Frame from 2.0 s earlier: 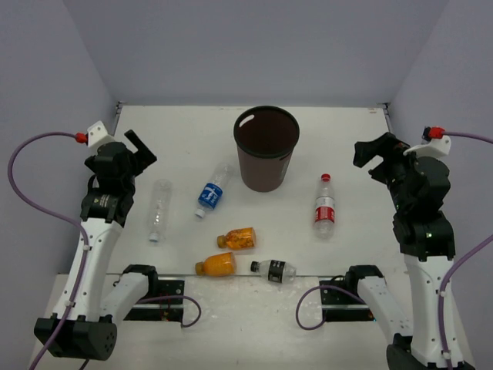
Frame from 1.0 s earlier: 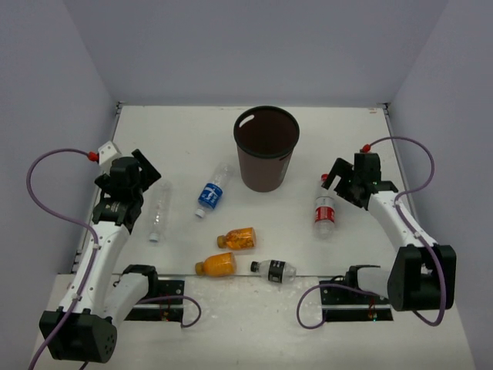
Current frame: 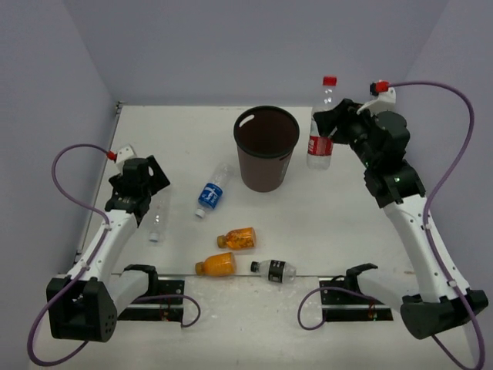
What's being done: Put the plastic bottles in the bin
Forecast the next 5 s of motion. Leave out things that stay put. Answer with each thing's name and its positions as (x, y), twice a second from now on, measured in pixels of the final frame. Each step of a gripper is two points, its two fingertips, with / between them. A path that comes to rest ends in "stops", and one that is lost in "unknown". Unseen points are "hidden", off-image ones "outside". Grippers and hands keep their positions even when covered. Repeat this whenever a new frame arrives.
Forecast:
red-label bottle with red cap: (323, 125) (285, 88) (267, 150) (264, 153) (264, 156) (264, 156) (266, 153) (271, 146) stops
clear unlabelled bottle: (159, 210) (159, 210) (159, 210) (162, 208) (172, 174) (221, 105) (268, 126) (274, 146) (275, 150) stops
robot's left gripper: (136, 190)/(160, 177) (147, 189)/(172, 181) (149, 197)/(174, 190) (154, 195)/(168, 191) (144, 153)/(159, 147) (202, 70)/(220, 68) (251, 85)/(282, 85) (217, 82)/(252, 82) (167, 178)/(196, 173) (150, 194)/(176, 182) (145, 198)/(171, 184)
robot's right gripper: (319, 115)/(334, 117) (273, 80)/(288, 76) (263, 96)/(288, 91) (330, 121)/(358, 133) (338, 176)/(361, 192) (338, 176)/(360, 193) (337, 176)/(359, 192) (324, 177)/(347, 186) (268, 233)/(286, 220) (248, 238)/(250, 210) (245, 257)/(242, 231)

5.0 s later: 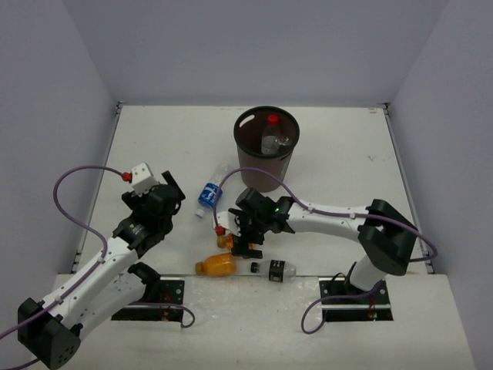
blue-label bottle: (213, 190) (213, 190) (213, 190) (213, 190) (213, 190) (215, 192) (218, 195) (206, 177) (230, 81) (277, 134) (257, 150)
patterned orange bottle: (237, 240) (248, 198) (271, 131) (269, 122) (260, 147) (260, 150) (260, 150) (260, 150) (260, 150) hidden (260, 155)
robot's left gripper: (145, 198)/(171, 184) (143, 198)/(169, 184) (148, 196)/(174, 183) (162, 193)/(189, 184) (189, 191)/(214, 191) (206, 181)/(230, 188) (216, 183)/(232, 187) (199, 157)/(214, 158) (224, 57)/(241, 60) (278, 111)/(295, 119) (259, 102)/(287, 112)
robot's right gripper: (244, 257)/(242, 231) (240, 242)/(242, 224) (244, 171)/(259, 154) (259, 114)/(284, 105) (256, 122)/(286, 112) (300, 151)/(331, 151) (318, 176)/(346, 181) (318, 178)/(345, 184) (319, 183)/(346, 189) (314, 194)/(340, 200) (309, 196)/(336, 199)

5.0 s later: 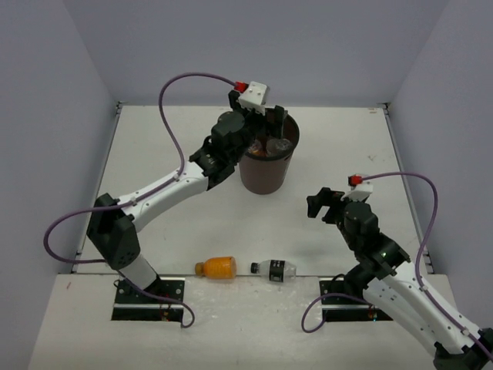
small black-label bottle: (274, 271) (274, 271) (274, 271) (274, 271) (282, 255) (281, 178) (277, 151) (271, 137) (261, 134) stops
robot's left gripper: (257, 101)/(286, 111) (201, 145)/(231, 145) (176, 179)/(204, 173) (172, 184)/(200, 178) (168, 185)/(195, 177) (170, 187)/(197, 180) (178, 203)/(204, 197) (182, 212)/(208, 207) (187, 215)/(212, 208) (193, 261)/(216, 246) (206, 249)/(232, 241)
robot's right gripper: (308, 197)/(334, 199) (273, 226)/(296, 214) (256, 258)/(272, 237) (262, 278)/(281, 259) (268, 267)/(280, 257) (261, 182)/(276, 175) (256, 94)/(272, 90) (249, 114)/(276, 103) (266, 154)/(290, 138) (277, 166)/(303, 153) (274, 179)/(296, 163)

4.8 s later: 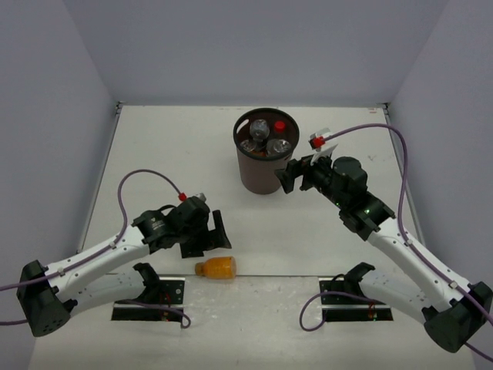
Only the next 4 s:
plain orange bottle: (216, 267) (216, 267) (216, 267) (218, 266) (247, 176) (266, 108) (265, 133) (267, 143) (267, 143)
robot's left gripper: (204, 253)/(229, 246) (199, 235)/(225, 223) (183, 211)/(207, 196) (177, 210)/(200, 195) (174, 209)/(197, 193) (175, 207)/(200, 194) (205, 201)/(230, 202) (204, 198)/(229, 200) (189, 188)/(217, 186)
robot's right gripper: (276, 170)/(301, 158) (255, 217)/(267, 188) (229, 287)/(224, 256) (217, 278)/(217, 255) (220, 238)/(225, 218) (259, 114)/(277, 101) (254, 135)/(279, 117) (298, 114)/(328, 111) (324, 164)/(348, 175)

